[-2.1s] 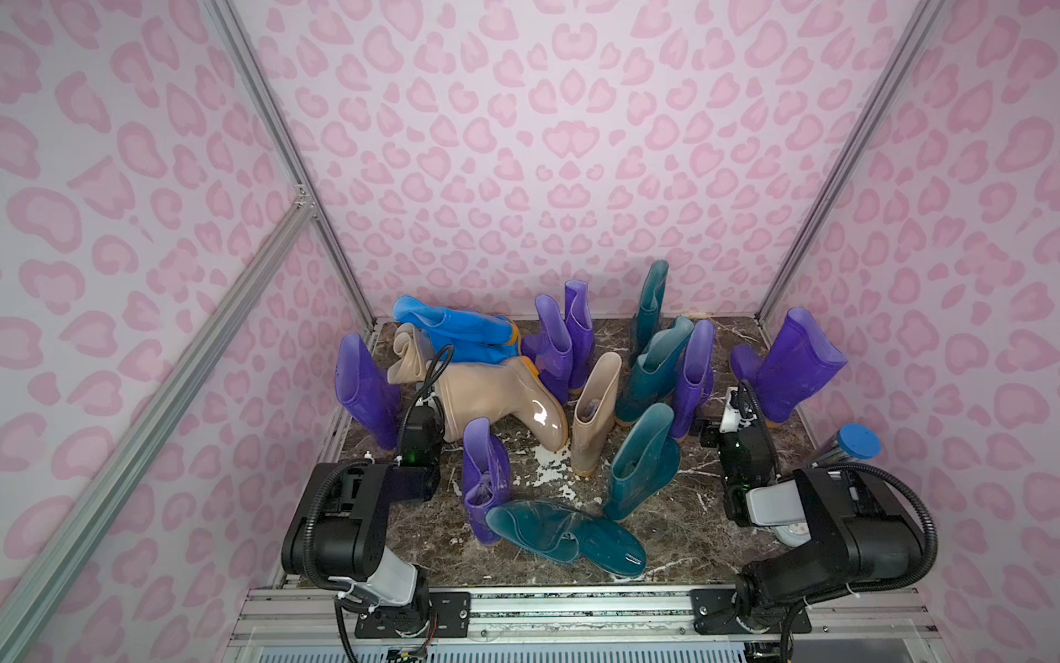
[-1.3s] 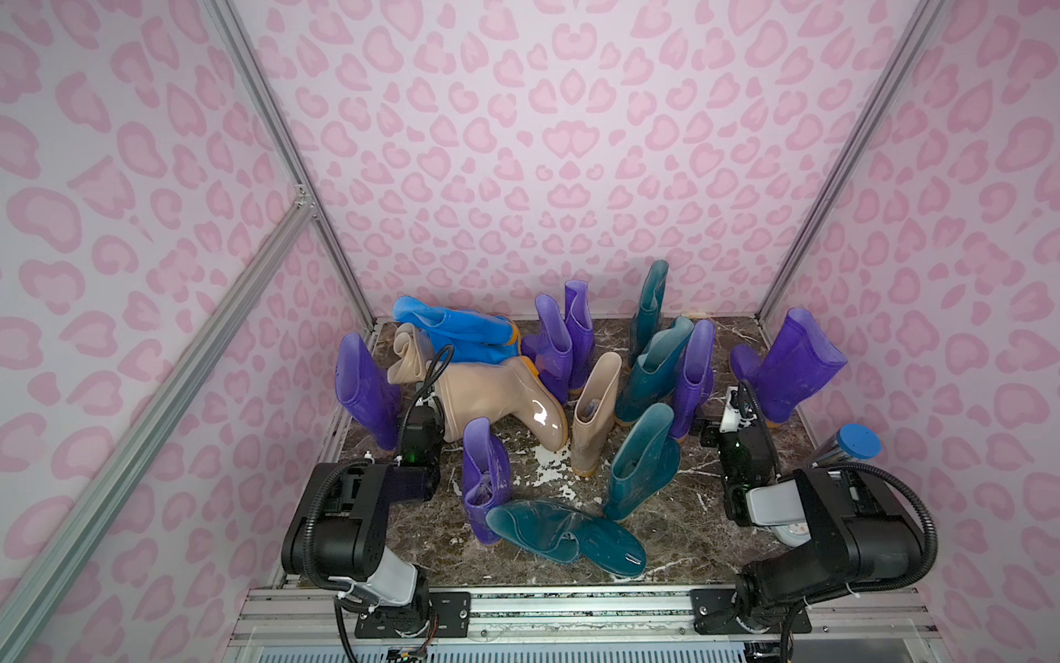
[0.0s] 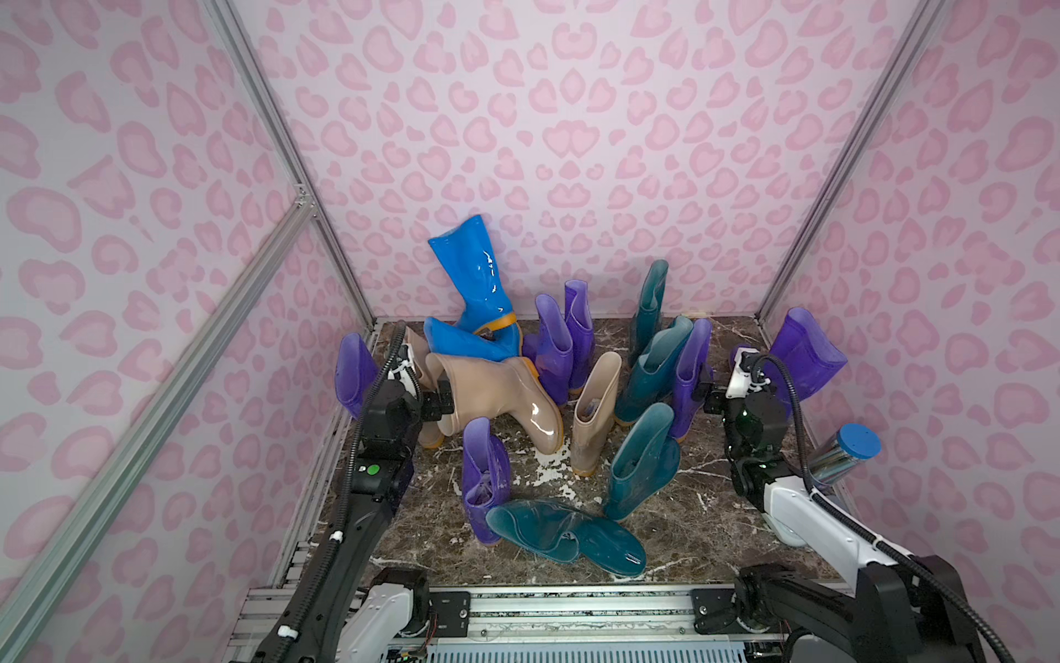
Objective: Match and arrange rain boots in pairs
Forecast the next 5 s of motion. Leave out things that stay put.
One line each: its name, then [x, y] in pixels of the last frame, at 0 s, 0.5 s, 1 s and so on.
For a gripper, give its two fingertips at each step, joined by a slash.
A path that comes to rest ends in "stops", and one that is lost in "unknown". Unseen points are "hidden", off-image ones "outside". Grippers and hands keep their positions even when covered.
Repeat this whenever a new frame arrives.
large purple rain boot: [787, 366] [787, 366] [787, 366] [787, 366] [786, 366] [781, 366] [768, 365] [747, 336] [764, 336] [775, 335] [757, 329]
blue rain boot: [474, 278] [460, 297] stops
robot's left gripper: [397, 376]/[445, 374] [385, 348]/[438, 345] [424, 332]/[463, 323] [443, 345]/[477, 339] [456, 353]/[482, 346] [459, 352]/[484, 346] [463, 351]/[479, 348] [470, 350]/[470, 349] stops
robot's right gripper: [704, 365]/[751, 370] [751, 338]/[797, 355] [790, 289]/[839, 306] [830, 320]/[882, 345] [825, 351]/[873, 380] [816, 341]/[858, 367] [797, 337]/[800, 339] [758, 309]/[760, 310] [783, 307]/[785, 307] [798, 309]/[799, 310] [796, 304]/[798, 305]

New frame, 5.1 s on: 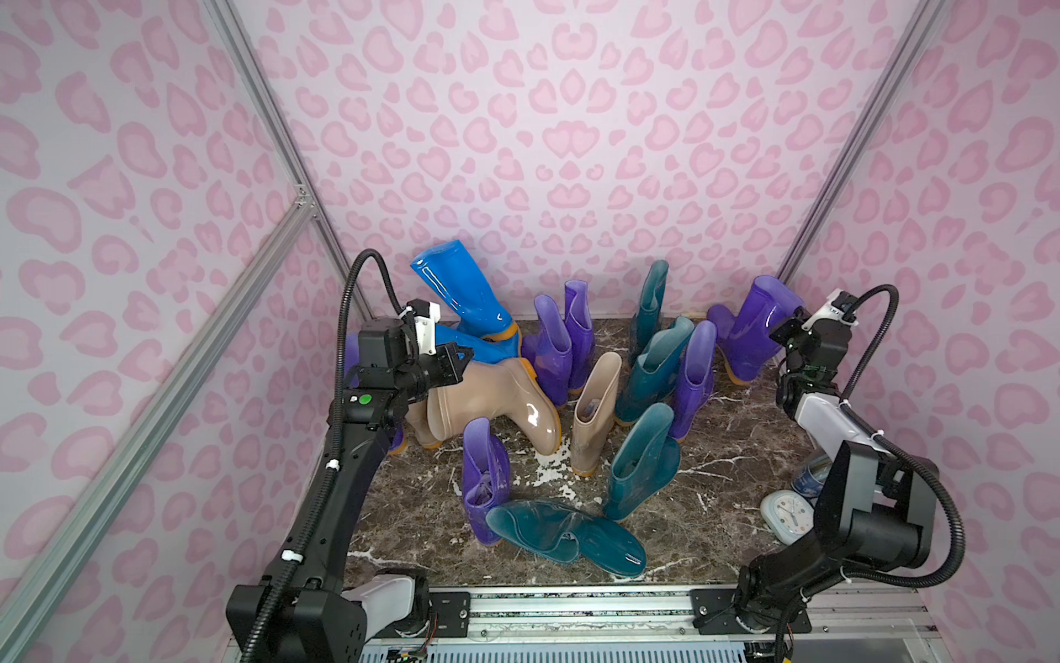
purple rain boot: [694, 380] [694, 380] [694, 380] [694, 380] [694, 380] [694, 380] [697, 380] [699, 380] [724, 358] [720, 336] [720, 325]
teal rain boot: [654, 371] [654, 371] [654, 371] [654, 371] [654, 371] [654, 371] [654, 371] [654, 371] [694, 443] stops
robot's left gripper: [472, 352]/[472, 352] [471, 352]/[473, 352] [462, 354]/[482, 350] [465, 356]/[486, 351] [477, 358]/[496, 355] [486, 359]/[505, 357] [487, 360]/[506, 358] [502, 366]/[520, 364] [515, 371]/[533, 371] stops
robot's right gripper: [799, 309]/[800, 310] [796, 312]/[800, 315] [795, 303]/[820, 321] [793, 311]/[823, 333] [729, 343]/[763, 358] [698, 359]/[743, 370] [675, 361]/[719, 368] [723, 364]/[725, 365] [745, 331]/[747, 331] [746, 304]/[748, 304] [738, 298]/[740, 298]

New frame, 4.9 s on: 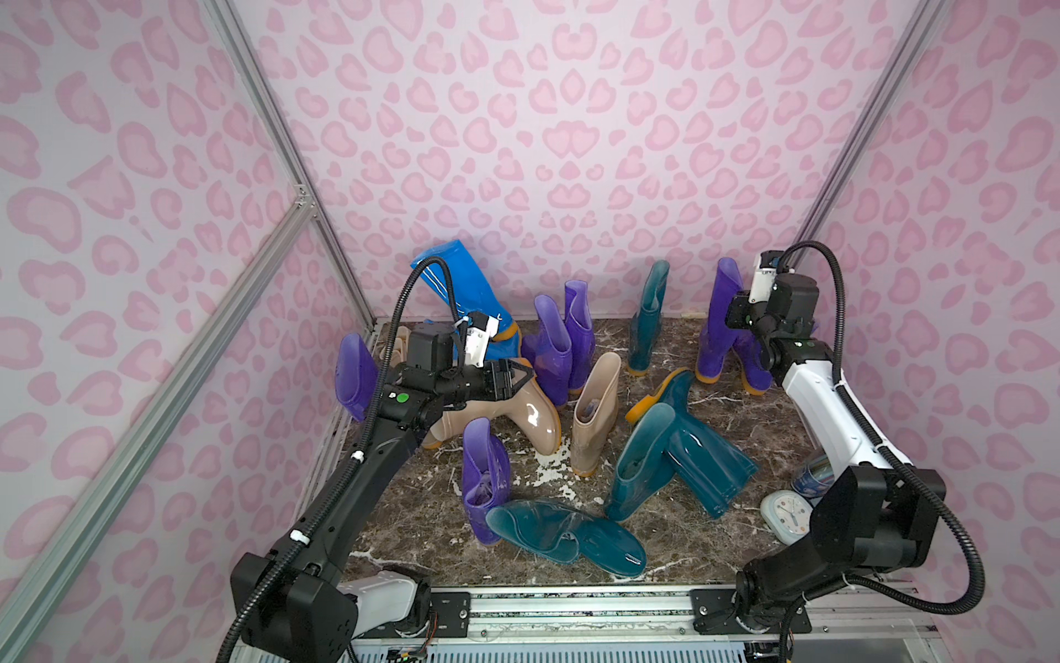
purple rain boot: [720, 322] [720, 336] [735, 335] [739, 336] stops
teal rain boot: [692, 443] [692, 443] [692, 443] [692, 443] [692, 443] [692, 443] [692, 443] [691, 442] [686, 438] [681, 433] [677, 416]
robot's left gripper: [515, 373]/[532, 373] [515, 373]/[532, 373] [515, 374]/[533, 373] [516, 373]/[533, 373] [514, 372]/[533, 372] [517, 373]/[536, 373] [530, 379]/[549, 382] stops
robot's right gripper: [739, 293]/[741, 293] [752, 313]/[754, 313] [771, 313]/[773, 314] [745, 305]/[774, 313] [763, 310]/[808, 332] [692, 323]/[735, 336] [736, 389]/[769, 412] [750, 446]/[775, 480] [732, 461]/[754, 492] [716, 463]/[725, 475] [717, 426]/[718, 426]

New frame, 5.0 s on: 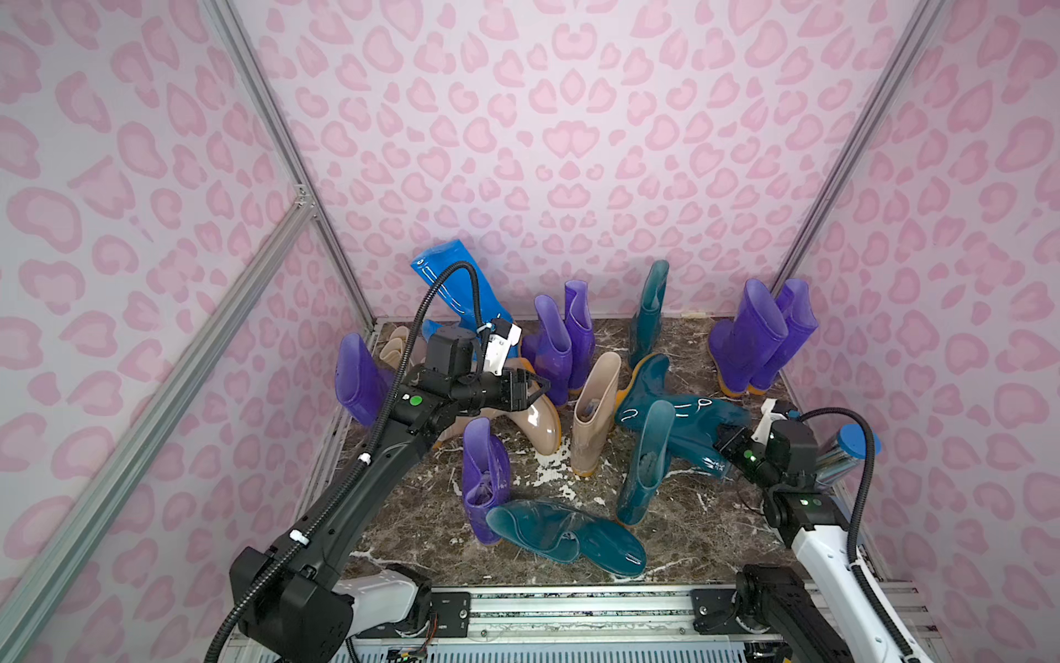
teal rain boot: [677, 416] [706, 385] [697, 372] [682, 359] [671, 345] [669, 345] [672, 341] [681, 341] [690, 341] [697, 341] [703, 341]
robot's right gripper: [717, 426]/[718, 426] [719, 360]/[721, 361] [707, 339]/[708, 339] [698, 318]/[699, 318] [678, 306]/[704, 307] [656, 341]/[693, 342] [688, 331]/[690, 331] [729, 332]/[731, 332] [700, 334]/[734, 340] [684, 356]/[724, 364] [712, 338]/[713, 338]

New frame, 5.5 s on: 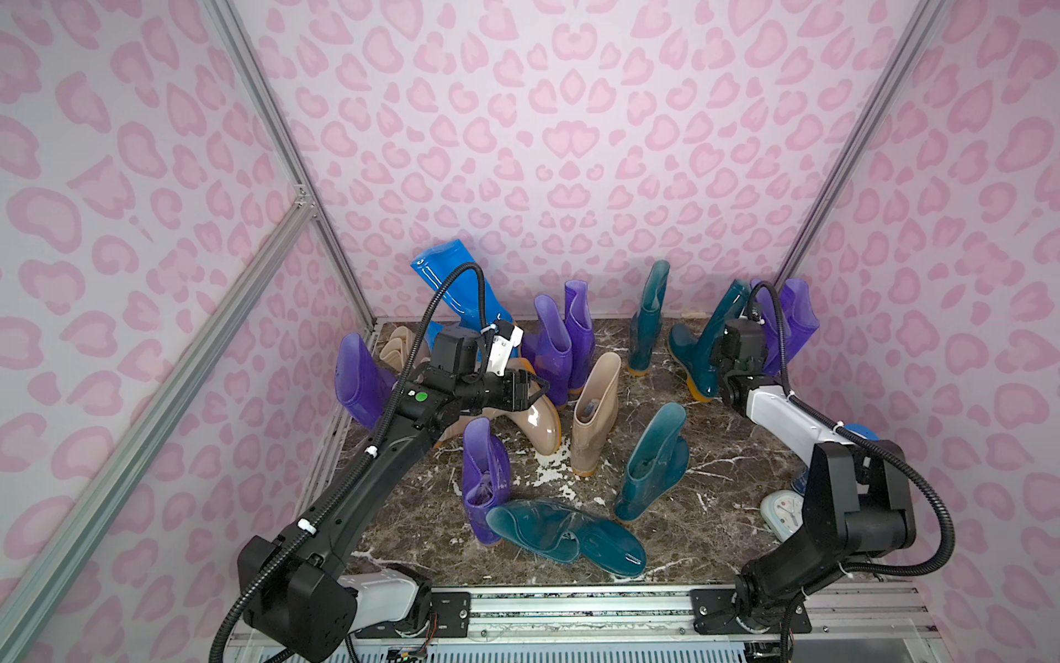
teal rain boot: [649, 317] [649, 317] [649, 317] [649, 317] [649, 317] [651, 318] [656, 321] [663, 329] [670, 336] [677, 341] [681, 340]
robot's left gripper: [532, 384]/[549, 387] [532, 384]/[549, 387] [531, 383]/[548, 386] [530, 383]/[548, 386] [528, 382]/[549, 385] [527, 381]/[549, 385] [526, 383]/[548, 387] [527, 385]/[549, 388] [521, 378]/[545, 383] [515, 350]/[541, 352] [509, 363]/[535, 364]
robot's right gripper: [739, 341]/[741, 341] [729, 349]/[731, 349] [726, 340]/[728, 341] [708, 334]/[729, 341] [690, 324]/[722, 334] [643, 302]/[681, 308] [689, 296]/[692, 297] [717, 314]/[719, 315] [695, 303]/[720, 308] [605, 297]/[637, 293] [568, 308]/[590, 303]

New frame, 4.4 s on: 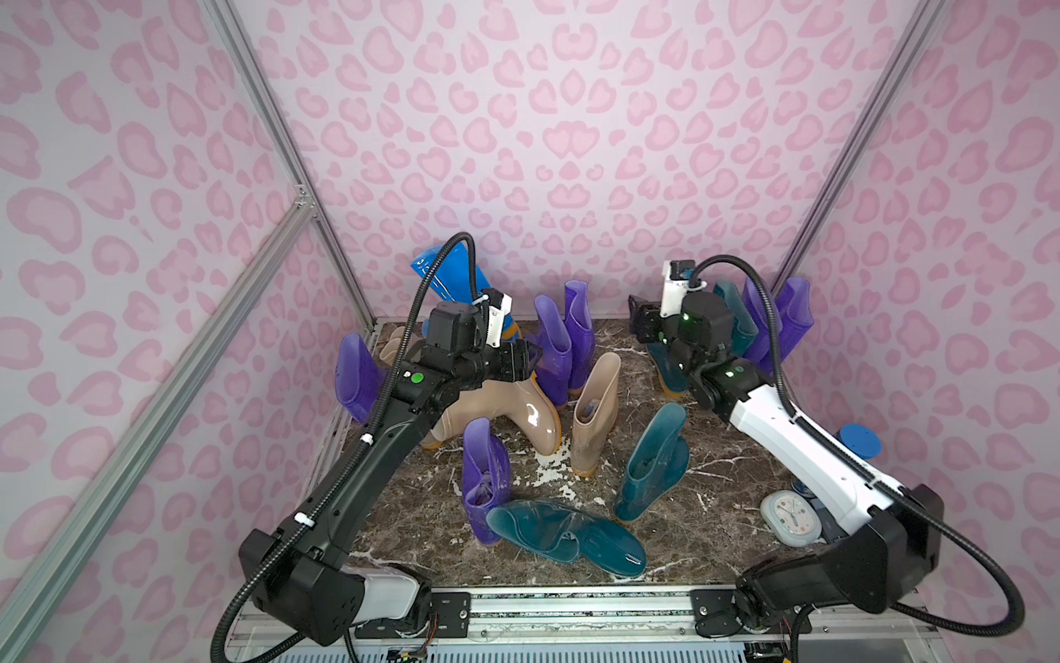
purple rain boot: [576, 335] [576, 335] [576, 335] [628, 313] [641, 334] [633, 339] [639, 334] stops
purple rain boot: [550, 350] [550, 350] [550, 350] [550, 350] [550, 350] [550, 350] [550, 350] [551, 349] [552, 348] [564, 344] [583, 336]
robot's left gripper: [516, 349]/[542, 351] [507, 363]/[534, 364] [510, 364]/[535, 365] [511, 363]/[537, 364] [512, 365]/[537, 366] [513, 365]/[537, 365] [520, 358]/[545, 357] [536, 347]/[562, 346] [547, 341]/[571, 341] [591, 312]/[593, 312] [626, 321]/[629, 321]
robot's right gripper: [629, 297]/[661, 296] [569, 306]/[597, 300] [586, 302]/[588, 302] [646, 284]/[647, 284] [657, 300]/[659, 300] [651, 306]/[652, 306] [668, 298]/[670, 298] [657, 298]/[659, 298] [646, 297]/[669, 296] [684, 320]/[708, 324] [699, 325]/[723, 330]

